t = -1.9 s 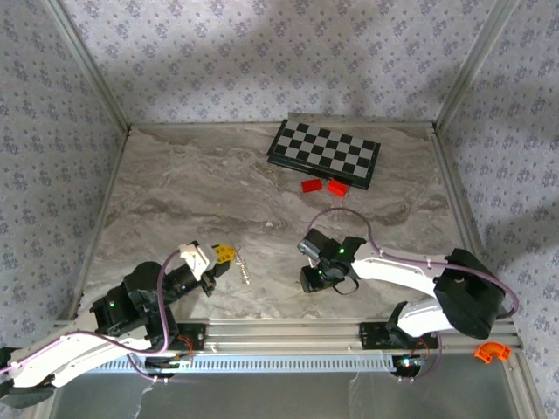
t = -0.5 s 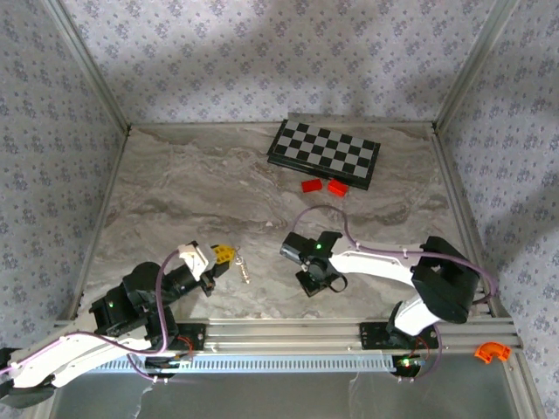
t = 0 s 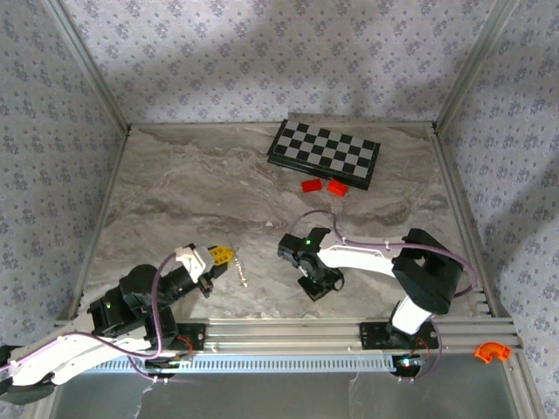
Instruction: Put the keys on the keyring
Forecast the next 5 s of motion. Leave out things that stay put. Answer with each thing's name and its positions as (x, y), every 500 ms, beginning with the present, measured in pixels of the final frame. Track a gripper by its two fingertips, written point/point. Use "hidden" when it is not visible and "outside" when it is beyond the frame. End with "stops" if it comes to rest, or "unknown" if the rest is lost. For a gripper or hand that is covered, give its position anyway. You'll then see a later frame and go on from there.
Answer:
robot's right gripper: (323, 294)/(323, 293) (324, 292)/(324, 292) (319, 291)/(326, 286) (318, 291)/(335, 286) (320, 293)/(333, 290) (321, 298)/(330, 296) (320, 295)/(325, 294) (322, 291)/(322, 291) (324, 287)/(324, 287) (327, 293)/(327, 293) (327, 296)/(327, 296)

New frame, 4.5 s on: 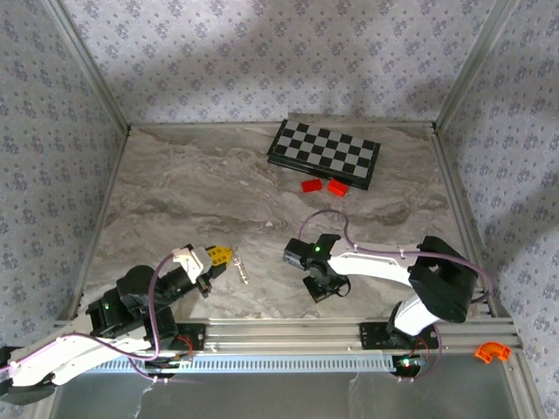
robot's right gripper: (327, 293)/(327, 293) (327, 296)/(327, 296) (319, 295)/(330, 290) (321, 296)/(336, 293) (323, 298)/(332, 297) (326, 299)/(331, 297) (324, 295)/(324, 295) (313, 282)/(313, 282) (303, 253)/(304, 253) (294, 245)/(294, 245) (299, 257)/(299, 257)

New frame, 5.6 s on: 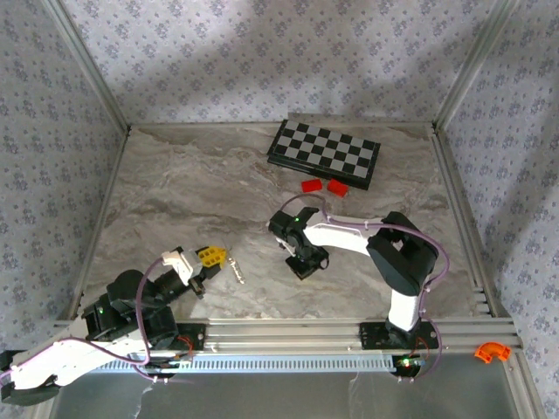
metal keyring with clasp: (235, 266) (236, 267) (235, 267) (235, 267) (234, 267) (234, 267) (235, 267) (242, 270) (248, 272) (253, 274) (259, 279)
robot's left gripper: (225, 250)/(225, 250) (226, 251)/(226, 251) (226, 251)/(226, 251) (226, 252)/(226, 252) (226, 252)/(226, 252) (226, 252)/(226, 252) (226, 252)/(226, 252) (226, 252)/(226, 252) (227, 252)/(227, 252) (248, 260)/(248, 260) (258, 271)/(258, 271)
robot's right gripper: (309, 273)/(309, 273) (307, 276)/(314, 272) (307, 280)/(321, 274) (306, 275)/(315, 273) (306, 274)/(313, 272) (307, 276)/(312, 275) (308, 275)/(312, 273) (308, 274)/(309, 274) (306, 273)/(306, 273) (290, 256)/(290, 255) (286, 266)/(286, 266)

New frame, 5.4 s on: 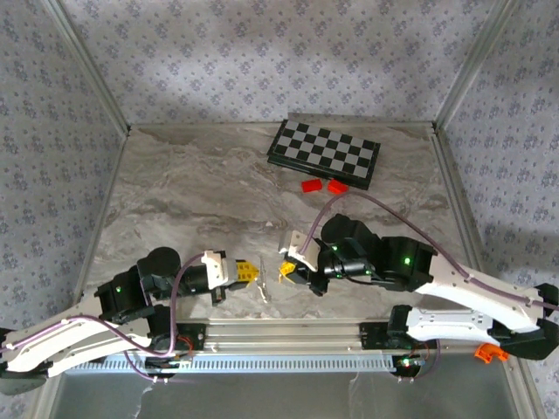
small silver key: (277, 270) (272, 269) (267, 267) stops
robot's right gripper: (283, 270)/(283, 270) (278, 268)/(278, 267) (273, 267)/(273, 267) stops

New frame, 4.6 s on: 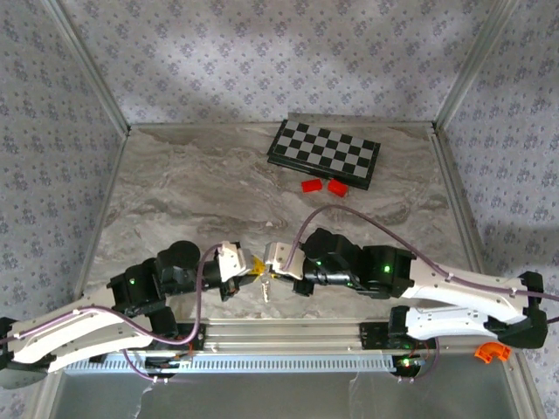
robot's left gripper: (263, 265)/(263, 265) (261, 261)/(261, 261) (257, 257)/(257, 258) (252, 264)/(252, 264) (252, 265)/(252, 265) (253, 265)/(253, 265) (253, 265)/(253, 265) (253, 265)/(253, 265) (251, 257)/(254, 266) (266, 260)/(269, 271) (268, 261)/(270, 270)
robot's right gripper: (272, 269)/(272, 269) (271, 268)/(271, 268) (271, 273)/(273, 263) (282, 261)/(284, 251) (269, 264)/(270, 257) (263, 268)/(264, 260) (261, 270)/(261, 264) (260, 269)/(260, 267) (268, 268)/(268, 268) (279, 266)/(279, 266) (279, 270)/(279, 270)

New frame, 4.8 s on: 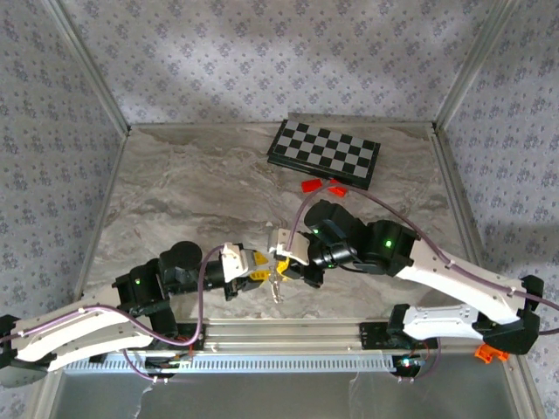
small silver key: (275, 271) (275, 272) (273, 274) (271, 279) (270, 282) (269, 281) (269, 280) (272, 276) (277, 273) (274, 276) (271, 278)

